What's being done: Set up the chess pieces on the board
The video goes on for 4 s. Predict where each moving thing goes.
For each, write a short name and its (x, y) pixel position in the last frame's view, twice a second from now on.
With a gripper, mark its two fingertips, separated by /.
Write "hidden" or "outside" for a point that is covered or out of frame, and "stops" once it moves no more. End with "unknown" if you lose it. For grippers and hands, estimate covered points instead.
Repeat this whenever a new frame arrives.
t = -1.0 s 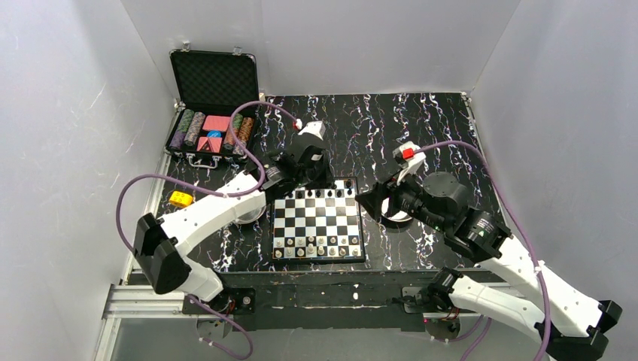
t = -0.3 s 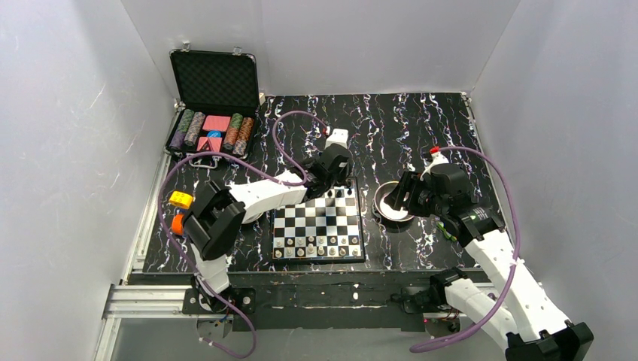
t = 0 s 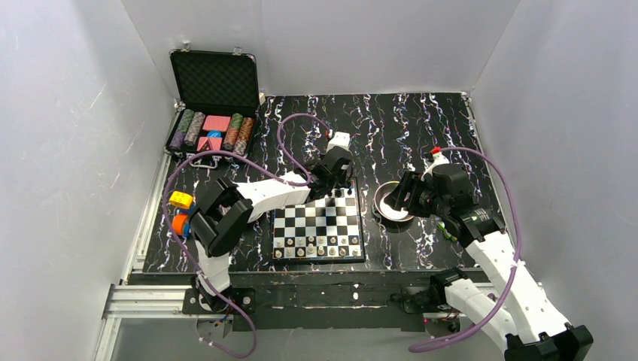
left gripper: (339, 189)/(351, 186) (341, 190)/(352, 186) (342, 190)/(353, 186) (343, 190)/(353, 186) (343, 190)/(353, 186) (343, 190)/(353, 186) (324, 159)/(349, 159) (296, 122)/(341, 128) (248, 152)/(295, 153)

